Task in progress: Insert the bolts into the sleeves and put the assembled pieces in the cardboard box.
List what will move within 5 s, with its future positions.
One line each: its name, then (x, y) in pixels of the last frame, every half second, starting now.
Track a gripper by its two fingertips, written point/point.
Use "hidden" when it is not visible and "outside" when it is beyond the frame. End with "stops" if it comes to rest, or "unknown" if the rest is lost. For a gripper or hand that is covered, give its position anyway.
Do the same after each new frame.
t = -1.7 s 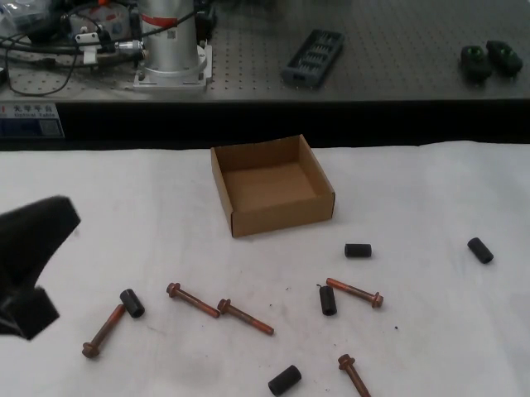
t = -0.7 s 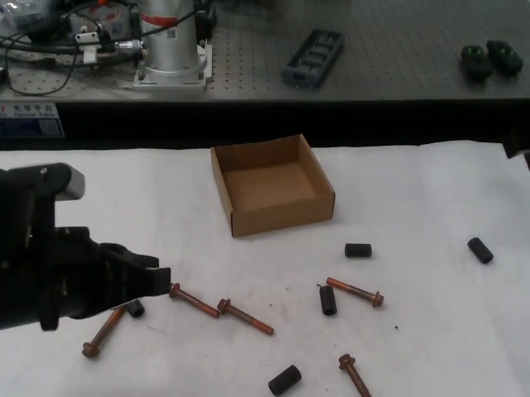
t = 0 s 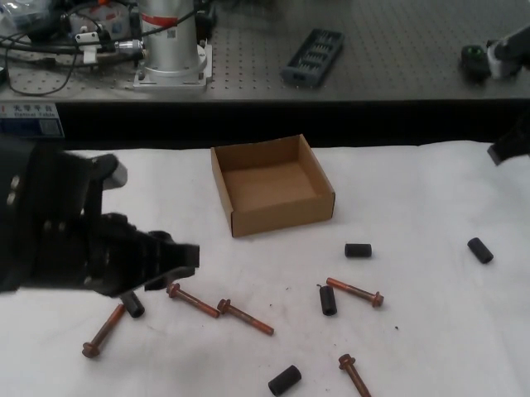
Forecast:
rusty flange bolt: (103, 332) (103, 332) (103, 332) (104, 332) (108, 332) (113, 332) (111, 337) (141, 303) (172, 309) (199, 324) hidden
black cylindrical sleeve: (132, 303) (132, 303) (132, 303) (133, 302) (137, 301) (141, 299) (143, 298) hidden hidden hidden hidden
robot's left gripper: (163, 271)/(188, 269) (116, 252)/(148, 259) (108, 294)/(137, 305) (93, 299)/(121, 312) (88, 327)/(115, 340) (94, 335)/(105, 340) (113, 351)/(119, 354) (125, 304)/(130, 309) (153, 302)/(157, 310) (184, 320)/(185, 329) (181, 338)/(177, 347)
robot's right gripper: outside outside outside outside outside outside (509, 205)/(528, 199) (490, 246)/(507, 240) (481, 251)/(496, 245) (478, 260)/(487, 256) (479, 260)/(486, 257)

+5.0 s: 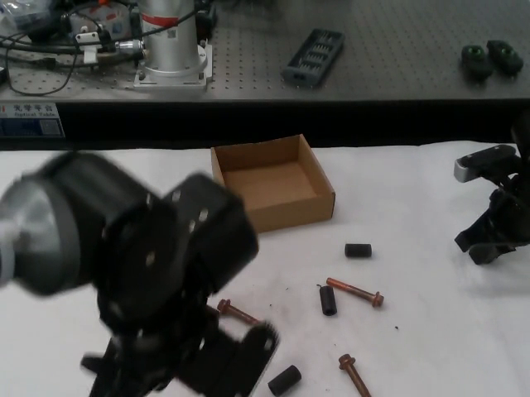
black cylindrical sleeve: (480, 251) (482, 166) (487, 135) (493, 138) (500, 142) (482, 146) (489, 134) (485, 137) (477, 141) (477, 140) (482, 134)
robot's left gripper: (181, 338)/(177, 347) (177, 371)/(170, 378) (208, 381)/(200, 385) (225, 357)/(194, 379) (179, 233)/(199, 258) (180, 294)/(208, 290) (192, 383)/(228, 373) (195, 380)/(230, 367) outside/(201, 390) outside outside
robot's right gripper: (479, 260)/(486, 257) (463, 209)/(471, 208) outside (528, 132)/outside (506, 157)/(516, 157) (478, 171)/(486, 171) (491, 144)/(499, 146) (491, 145)/(499, 147) (475, 150)/(483, 152) (479, 147)/(487, 149) (483, 143)/(491, 145)

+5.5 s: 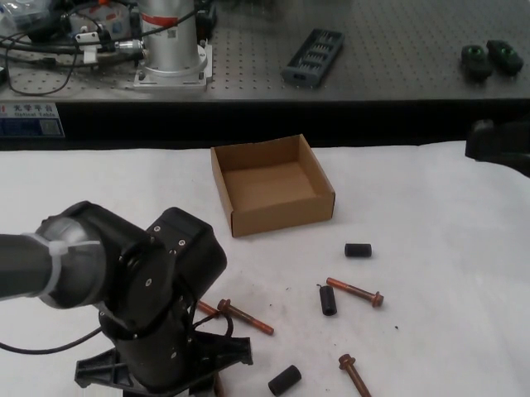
rusty flange bolt: (214, 378) (214, 378) (214, 378) (214, 378) (213, 379) (210, 380) (207, 381) (224, 296) (242, 211) (255, 189) (267, 183)
black cylindrical sleeve: (482, 134) (482, 135) (482, 136) (482, 136) (482, 136) (482, 136) (482, 136) (480, 134) (479, 133) (435, 153) (381, 180)
robot's left gripper: outside (183, 380)/(214, 374) (194, 363)/(224, 356) (198, 379)/(228, 372) (197, 383)/(227, 375) (203, 391)/(217, 387) (207, 391)/(216, 390) (219, 335)/(226, 338) (248, 199)/(256, 203) (258, 175)/(265, 179) (258, 148)/(264, 153)
robot's right gripper: (483, 143)/(491, 145) (483, 145)/(491, 147) (483, 145)/(491, 147) (483, 145)/(491, 147) (483, 145)/(491, 147) (483, 145)/(491, 147) (483, 145)/(491, 147) (483, 146)/(491, 147) (472, 140)/(480, 140) (418, 172)/(425, 169) (345, 230)/(351, 224)

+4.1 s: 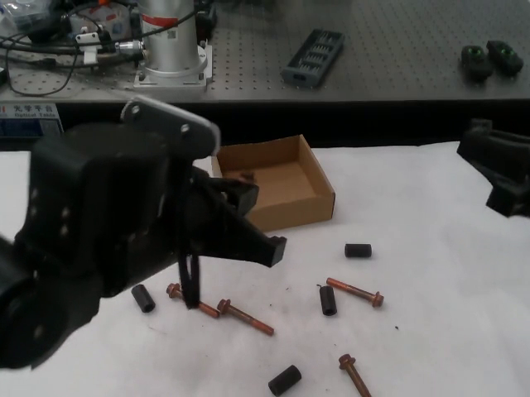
rusty flange bolt: (245, 194) (257, 188) (269, 182) (282, 176) (285, 172) (288, 168) (292, 175) (294, 180) (298, 190) (302, 203) (302, 219)
black cylindrical sleeve: (479, 132) (424, 159) (370, 185) (316, 212) (311, 215) (306, 219) (306, 220) (304, 223) (304, 225) stops
robot's left gripper: (245, 195)/(253, 198) (258, 172)/(265, 176) (266, 154)/(272, 160) (284, 170)/(289, 176) (280, 147)/(286, 153) (284, 157)/(289, 161) (291, 167)/(296, 172) (294, 174)/(299, 178) (300, 184)/(304, 189) (303, 199)/(307, 204) (301, 198)/(308, 205)
robot's right gripper: (475, 143)/(482, 142) (394, 188)/(401, 184) (338, 238)/(344, 232) (313, 223)/(319, 216) (305, 232)/(310, 225) (302, 231)/(306, 223) (302, 232)/(306, 224) (300, 233)/(305, 225) stops

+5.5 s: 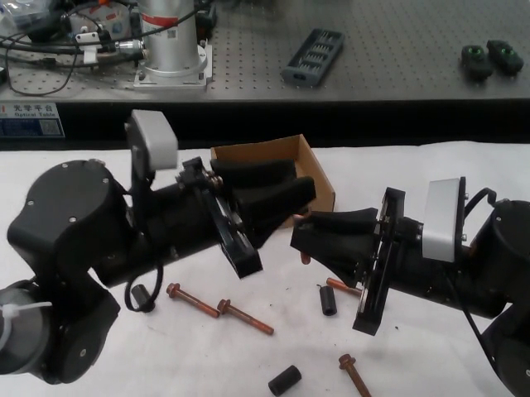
rusty flange bolt: (303, 234) (316, 204) (319, 125) (313, 100) (304, 141) (294, 165) (281, 177) (268, 188) (264, 188) (270, 187) (272, 187)
black cylindrical sleeve: (303, 229) (316, 194) (318, 113) (310, 89) (301, 132) (290, 159) (278, 171) (265, 184) (262, 184) (267, 183) (270, 182)
robot's left gripper: (292, 181)/(307, 197) (190, 167)/(191, 168) (166, 249)/(167, 249) (171, 276)/(172, 276) (182, 282)/(183, 282) (186, 279)/(187, 279) (187, 278)/(187, 278) (187, 276)/(188, 277) (187, 274)/(188, 274) (190, 275)/(191, 275) (192, 271)/(192, 271)
robot's right gripper: (299, 235)/(302, 226) (311, 222)/(315, 216) (312, 117)/(320, 116) (309, 72)/(317, 72) (308, 124)/(315, 124) (298, 163)/(305, 163) (290, 164)/(303, 164) (284, 164)/(303, 165) (332, 141)/(352, 135) (378, 278)/(389, 267) (359, 295)/(372, 284)

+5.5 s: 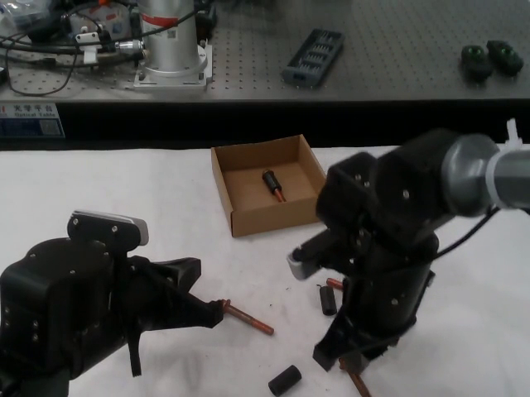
rusty flange bolt: (355, 378) (352, 379) (350, 380) (349, 380) (349, 380) (349, 380) (356, 380) (359, 380) (358, 380) (370, 378) (386, 376)
robot's right gripper: (343, 348)/(358, 336) (343, 378)/(360, 366) (345, 377)/(361, 366) (353, 329)/(371, 317) (358, 350)/(375, 337) (344, 362)/(361, 350) (348, 380)/(364, 367) (346, 376)/(362, 363) (347, 376)/(362, 364) (352, 373)/(360, 365) (372, 293)/(382, 285)

